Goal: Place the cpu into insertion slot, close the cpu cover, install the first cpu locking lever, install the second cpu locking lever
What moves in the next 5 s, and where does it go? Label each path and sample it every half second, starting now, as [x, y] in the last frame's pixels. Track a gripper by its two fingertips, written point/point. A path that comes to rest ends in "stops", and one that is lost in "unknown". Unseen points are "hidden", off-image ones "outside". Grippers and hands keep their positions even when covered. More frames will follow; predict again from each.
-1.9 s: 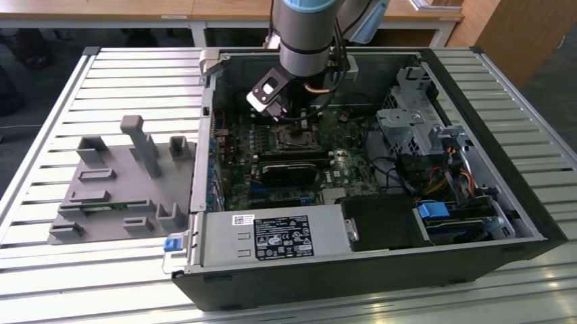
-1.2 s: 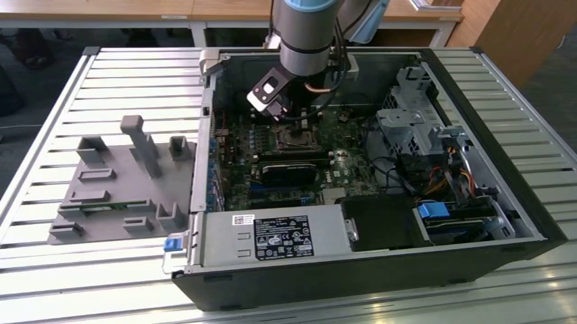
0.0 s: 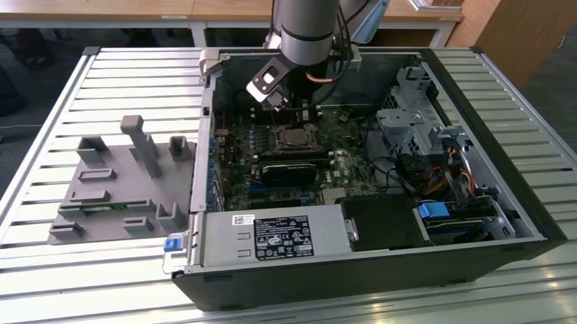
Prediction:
gripper: [298, 128]/[298, 128] [298, 123]/[298, 123] [299, 118]/[299, 118] [299, 114]/[299, 114] [298, 114]/[298, 114] [298, 114]/[298, 114] stops

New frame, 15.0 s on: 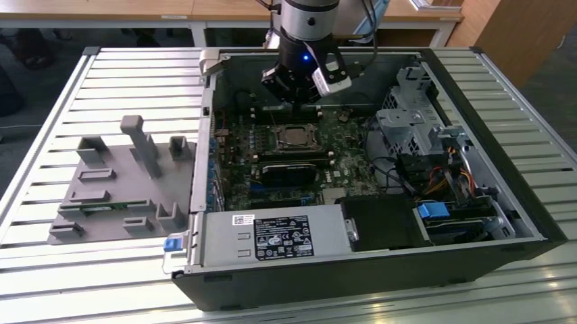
gripper: [295, 117]/[295, 117] [295, 117]/[294, 117] [294, 117]/[294, 117] [294, 117]/[294, 117] [294, 116]/[294, 116] [292, 116]/[291, 116] [288, 116]/[288, 116] [287, 116]/[287, 116] [286, 116]/[286, 116] [282, 116]/[281, 116] [281, 116]/[281, 116]

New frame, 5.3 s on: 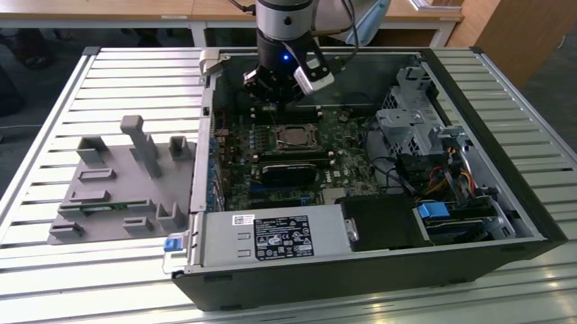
gripper: [281, 116]/[280, 116] [280, 116]/[280, 116] [279, 116]/[279, 116] [279, 116]/[278, 116] [278, 116]/[278, 116] [278, 116]/[278, 116] [275, 116]/[275, 116] [271, 116]/[271, 116] [267, 116]/[267, 116] [265, 113]/[264, 113] [262, 111]/[262, 111]

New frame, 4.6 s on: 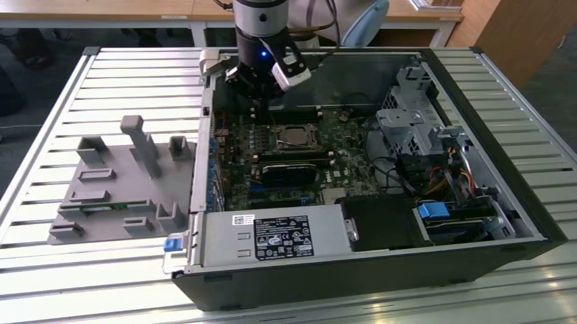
thin metal cpu locking lever: [273, 117] [273, 117] [273, 117] [273, 117] [274, 116] [276, 115] [278, 115] [281, 116] [284, 116] stops
gripper: [264, 112]/[264, 112] [262, 110]/[262, 110] [262, 109]/[262, 109] [265, 108]/[264, 108] [269, 108]/[268, 108] [272, 108]/[272, 108] [275, 108]/[275, 108] [276, 108]/[275, 108] [277, 108]/[277, 108] stops

